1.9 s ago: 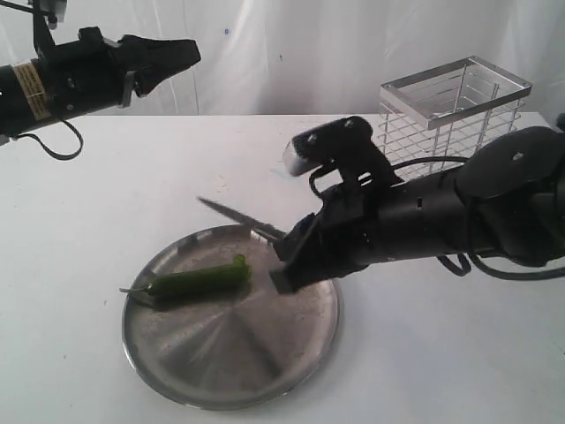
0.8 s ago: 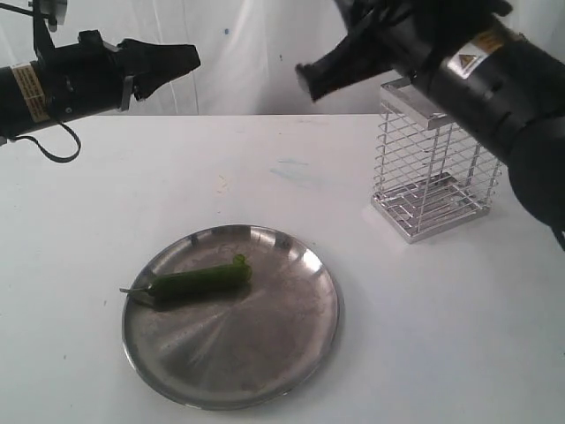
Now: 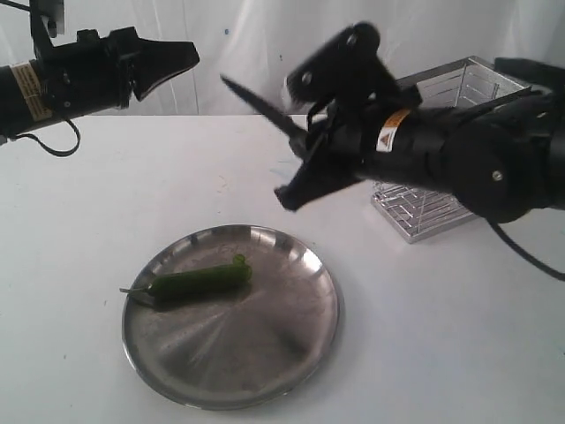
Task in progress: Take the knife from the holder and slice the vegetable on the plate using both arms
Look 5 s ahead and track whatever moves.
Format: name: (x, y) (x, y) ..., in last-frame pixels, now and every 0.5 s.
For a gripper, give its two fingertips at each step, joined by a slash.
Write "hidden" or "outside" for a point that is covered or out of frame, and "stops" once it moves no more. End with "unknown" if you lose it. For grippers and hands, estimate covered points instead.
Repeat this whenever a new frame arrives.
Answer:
black knife: (290, 127) (302, 184) (263, 229) (243, 271) (249, 300) (255, 312) (251, 316) (233, 317) (246, 322) (253, 325) (253, 326)
robot's left gripper: (198, 55)/(199, 52) (193, 44)/(194, 42) (194, 46)/(195, 43) (201, 59)/(202, 57) (250, 132)/(252, 132) (242, 193)/(244, 194) (243, 196)/(245, 197) (243, 196)/(245, 196) (247, 195)/(249, 195) (266, 226)/(267, 227) (256, 232)/(258, 233)
robot's right gripper: (295, 150)/(311, 138) (290, 196)/(307, 199) (218, 244)/(237, 249) (244, 283)/(256, 296) (240, 312)/(252, 326) (251, 319)/(263, 334) (247, 322)/(260, 335) (224, 324)/(235, 338) (242, 332)/(253, 346) stops

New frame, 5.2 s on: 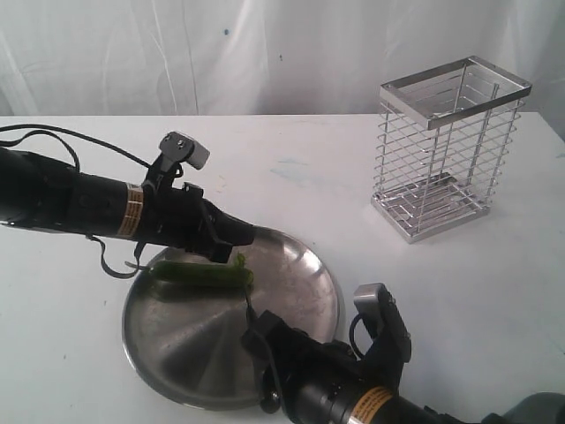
black knife: (253, 327) (252, 320) (246, 326) (240, 332) (240, 333) (240, 335) (241, 338) (242, 341) (241, 342) (236, 345) (239, 351)
green cucumber: (200, 276) (199, 275) (199, 274) (199, 273) (199, 273) (192, 275) (183, 277) (175, 279) stops
round steel plate: (230, 316) (230, 316) (230, 316) (230, 316) (230, 316) (224, 319) (215, 322) (207, 325) stops
small cucumber chunk: (239, 260) (239, 260) (239, 260) (239, 260) (238, 261) hidden hidden hidden (215, 265) stops
robot's left gripper: (256, 233)/(257, 234) (251, 243)/(253, 244) (260, 218)/(262, 219) (263, 218)/(265, 219) (256, 246)/(257, 246) (238, 260)/(240, 261) (224, 268)/(226, 268) (225, 266)/(227, 266) (258, 203)/(260, 204) (241, 197)/(243, 198) (227, 188)/(229, 189)
robot's right gripper: (243, 337)/(254, 351) (241, 328)/(252, 341) (227, 326)/(237, 341) (228, 341)/(237, 355) (228, 342)/(237, 356) (233, 338)/(242, 355) (239, 337)/(248, 354) (250, 342)/(260, 357) (245, 340)/(252, 353) (234, 350)/(237, 364) (233, 354)/(236, 369)

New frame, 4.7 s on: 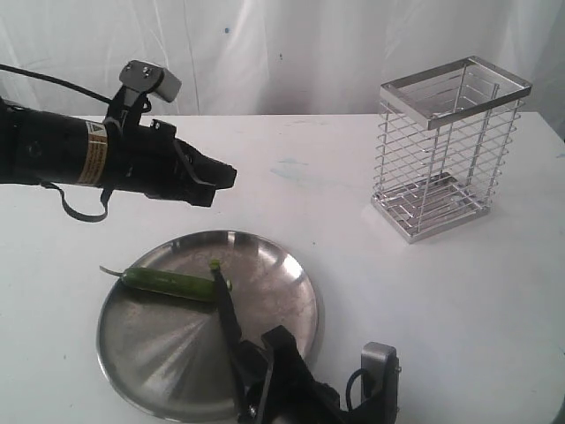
black knife: (236, 347) (241, 354) (247, 347) (251, 348) (264, 366) hidden hidden hidden (271, 349) (265, 358) (267, 360)
thin cucumber end slice: (228, 285) (231, 290) hidden (230, 289) (231, 290) (235, 284) (237, 278) stops
robot's left gripper: (235, 178)/(237, 179) (224, 183)/(227, 184) (220, 180)/(222, 181) (223, 182)/(226, 183) (221, 180)/(223, 181) (220, 180)/(223, 181) (220, 191)/(223, 191) stops
robot's right gripper: (234, 351)/(236, 366) (241, 357)/(245, 372) (248, 358)/(257, 370) (253, 346)/(266, 353) (260, 347)/(279, 340) (267, 328)/(285, 315) (254, 322)/(269, 306) (243, 364)/(249, 343) (275, 362)/(276, 343) (276, 394)/(282, 348) (257, 381)/(287, 338)

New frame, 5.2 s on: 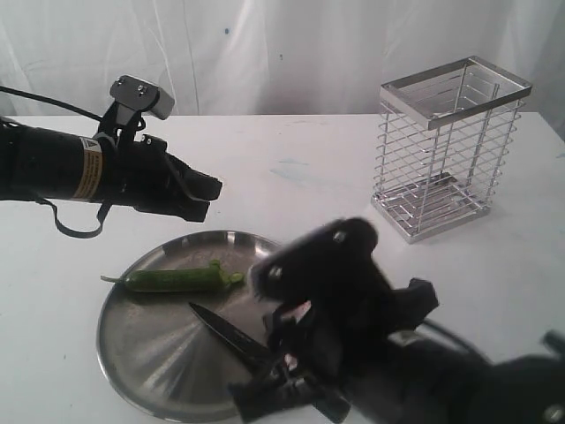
black knife: (267, 361) (267, 361) (267, 361) (267, 361) (267, 361) (267, 361) (267, 361) (267, 361) (236, 369) (244, 363) (236, 365)
robot's right gripper: (261, 341)/(305, 312) (326, 225)/(356, 215) (333, 240)/(334, 240) outside (337, 375)/(337, 375) (315, 395)/(348, 397) (299, 402)/(332, 414) (283, 410)/(312, 418) (289, 417)/(293, 419) outside (358, 370)/(359, 370)

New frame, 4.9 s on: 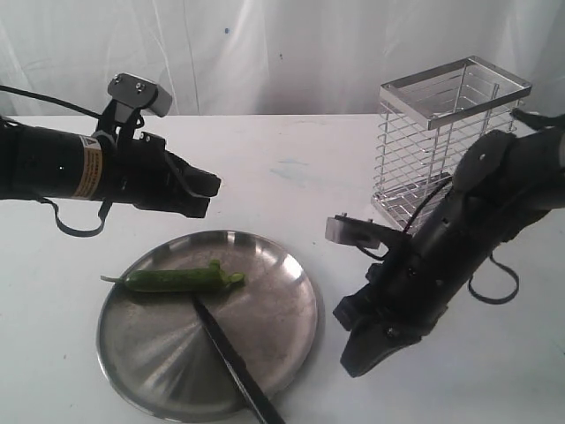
black knife: (237, 365) (235, 367) (236, 371) hidden hidden hidden (228, 360) (233, 360) (252, 353) (253, 329) (252, 311)
robot's left gripper: (219, 185)/(221, 185) (209, 179)/(212, 180) (203, 173)/(205, 173) (204, 174)/(206, 175) (204, 174)/(206, 175) (205, 174)/(207, 175) (205, 175)/(208, 175) (215, 179)/(217, 179) (214, 179)/(216, 179) (194, 161)/(197, 162) (120, 90)/(123, 90)
robot's right gripper: (343, 375)/(343, 375) (329, 386)/(329, 386) outside/(287, 397) outside/(286, 364) outside/(284, 380) outside/(326, 371) outside/(309, 364) outside/(313, 353) (304, 395)/(312, 376) (310, 387)/(317, 366) (335, 364)/(349, 345)

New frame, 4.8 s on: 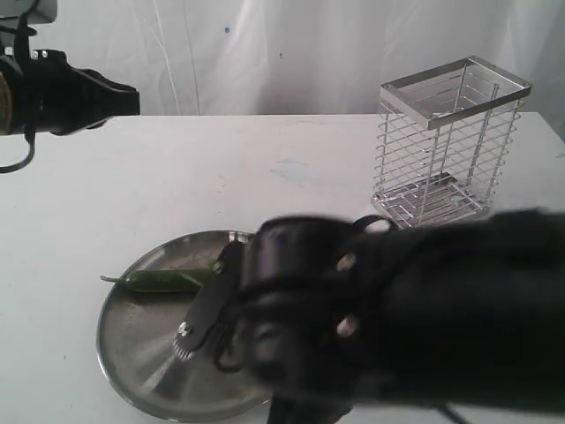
black knife: (252, 314) (253, 308) (254, 303) (256, 311) (255, 326) (251, 333) (248, 336) (247, 337) (247, 337) (251, 338) (260, 338)
robot's left gripper: (137, 99)/(140, 99) (104, 104)/(107, 104) (167, 154)/(170, 154) (220, 204)/(222, 204) (251, 232)/(253, 232) (241, 245)/(243, 245) (240, 244)/(242, 245) (239, 252)/(241, 252) (228, 259)/(231, 260) (234, 266)/(236, 267) (236, 267)/(238, 268)
robot's right gripper: (327, 377)/(337, 355) (302, 349)/(317, 338) (241, 311)/(259, 312) (252, 381)/(271, 381) (241, 367)/(259, 368) (241, 390)/(259, 390) (238, 384)/(256, 384) (241, 399)/(260, 398) (241, 396)/(259, 395) (259, 398)/(276, 395) (271, 402)/(290, 398)

